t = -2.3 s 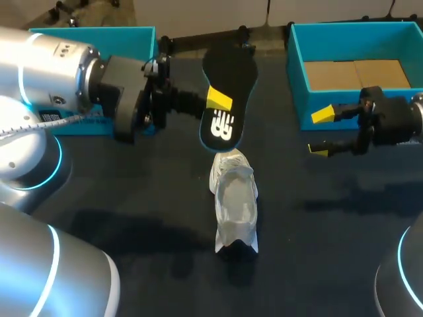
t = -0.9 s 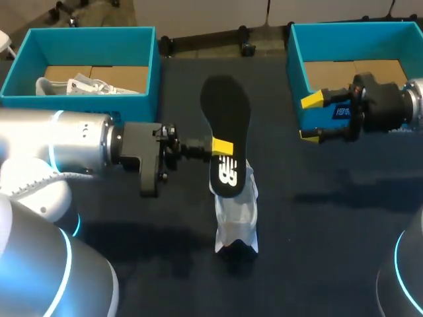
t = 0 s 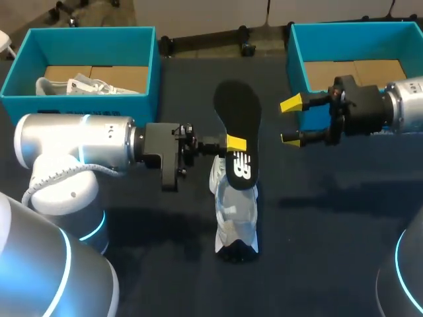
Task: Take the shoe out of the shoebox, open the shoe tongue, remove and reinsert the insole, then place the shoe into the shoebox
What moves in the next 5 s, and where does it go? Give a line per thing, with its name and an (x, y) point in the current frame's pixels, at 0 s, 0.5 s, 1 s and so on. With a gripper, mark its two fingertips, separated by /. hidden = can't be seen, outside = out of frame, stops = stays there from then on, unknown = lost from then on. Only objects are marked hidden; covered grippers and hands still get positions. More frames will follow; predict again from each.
black insole with white logo: (239, 132) (242, 133) (245, 134) (247, 133) (249, 133) (248, 132) (248, 131) (248, 130) (249, 132) (250, 138) (249, 139)
robot's left gripper: (246, 146)/(245, 147) (249, 148)/(249, 149) (252, 145)/(252, 146) (256, 144)/(255, 145) (257, 145)/(257, 146) (257, 146)/(256, 147) (257, 147)/(256, 148) (256, 147)/(256, 148) (247, 143)/(244, 157) (216, 131)/(207, 157) (202, 121)/(189, 147)
robot's right gripper: (281, 111)/(281, 137) (264, 111)/(266, 138) (256, 115)/(257, 134) (254, 121)/(254, 132) (251, 124)/(252, 133) (250, 127)/(251, 134) (250, 126)/(250, 133) (251, 130)/(251, 131) (253, 132)/(253, 133) (253, 138)/(253, 139) (252, 138)/(252, 139)

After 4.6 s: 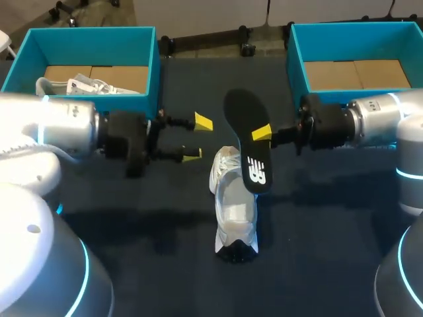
robot's left gripper: (211, 127)/(201, 152) (202, 118)/(187, 146) (206, 74)/(184, 106) (217, 65)/(187, 93) (245, 54)/(210, 75) (255, 63)/(216, 75) (273, 68)/(233, 72) (271, 70)/(230, 76) (255, 79)/(216, 94) (241, 74)/(212, 102) (220, 89)/(199, 119)

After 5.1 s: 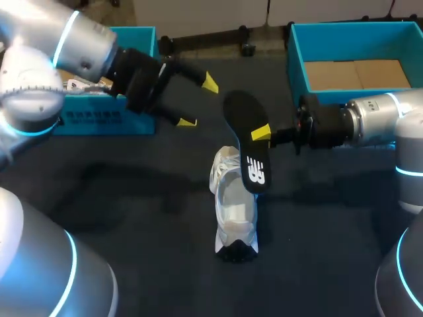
black insole with white logo: (249, 140) (249, 140) (246, 144) (246, 147) (247, 148) (246, 148) (246, 147) (246, 145) (244, 146) (236, 156) (225, 175)
robot's left gripper: (216, 92)/(196, 122) (202, 101)/(195, 133) (215, 110)/(214, 140) (229, 115)/(229, 140) (237, 123)/(238, 136) (244, 123)/(244, 133) (246, 126)/(246, 130) (249, 127)/(249, 130) (249, 128)/(249, 130) (241, 134)/(241, 136) (228, 155)/(227, 157)
robot's right gripper: (252, 138)/(252, 139) (252, 138)/(252, 139) (248, 143)/(248, 144) (248, 147)/(248, 148) (249, 147)/(249, 148) (248, 147)/(248, 148) (248, 146)/(247, 147) (248, 145)/(248, 146) (248, 141)/(248, 149) (271, 144)/(268, 164) (291, 154)/(287, 173)

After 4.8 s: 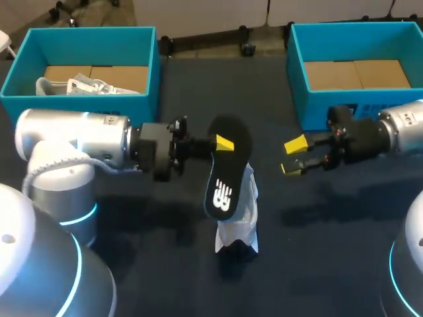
black insole with white logo: (228, 166) (220, 188) (212, 210) (213, 217) (213, 218) (211, 223) (212, 236) (213, 239) (211, 238) (206, 237) (215, 232)
robot's left gripper: (233, 148)/(233, 150) (224, 170)/(223, 172) (221, 194)/(220, 197) (221, 200)/(220, 202) (222, 210)/(221, 213) (222, 210)/(221, 213) (222, 226)/(221, 229) (223, 229)/(223, 232) (220, 229)/(220, 232) (214, 228)/(213, 231) (222, 222)/(222, 225)
robot's right gripper: (285, 152)/(282, 169) (290, 158)/(287, 174) (305, 172)/(302, 175) (308, 180)/(301, 172) (307, 216)/(297, 193) (299, 220)/(290, 192) (279, 230)/(272, 201) (277, 230)/(271, 200) (272, 234)/(267, 204) (268, 234)/(264, 204) (267, 234)/(263, 204)

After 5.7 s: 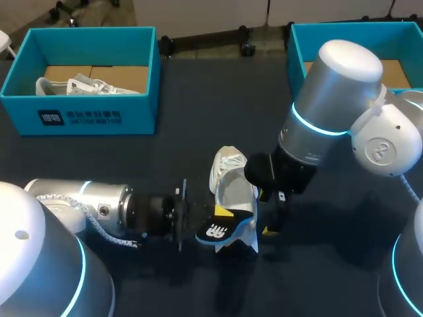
black insole with white logo: (227, 224) (232, 223) (235, 222) (235, 220) (235, 216) (236, 212) (237, 209) (242, 210) (242, 214) (242, 215) (241, 211)
robot's left gripper: (233, 217)/(233, 220) (238, 216)/(238, 219) (239, 215)/(239, 218) (239, 215)/(240, 217) (238, 211)/(238, 214) (239, 209)/(239, 211) (237, 206)/(237, 209) (242, 207)/(242, 209) (241, 205)/(241, 211) (244, 202)/(244, 213) (249, 208)/(248, 212)

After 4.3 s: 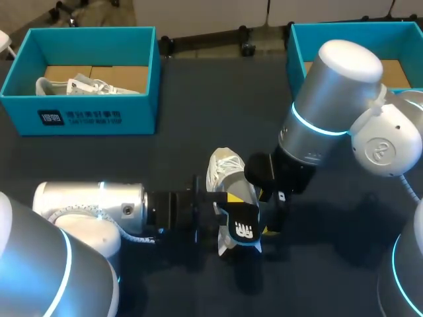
black insole with white logo: (241, 217) (242, 213) (239, 209) (238, 207) (239, 208) (242, 210) (241, 208) (237, 207) stops
white sneaker: (234, 203) (234, 203) (234, 203) (234, 203) (234, 203) (231, 206) (231, 206) (231, 206) (230, 206) (228, 207) (227, 208)
robot's left gripper: (242, 203)/(242, 214) (247, 204)/(247, 215) (249, 208)/(249, 210) (242, 207)/(243, 210) (246, 205)/(246, 212) (248, 203)/(249, 216) (250, 208)/(250, 216) (246, 214)/(246, 216) (246, 211)/(246, 213) (250, 206)/(250, 219) (251, 213)/(251, 218)

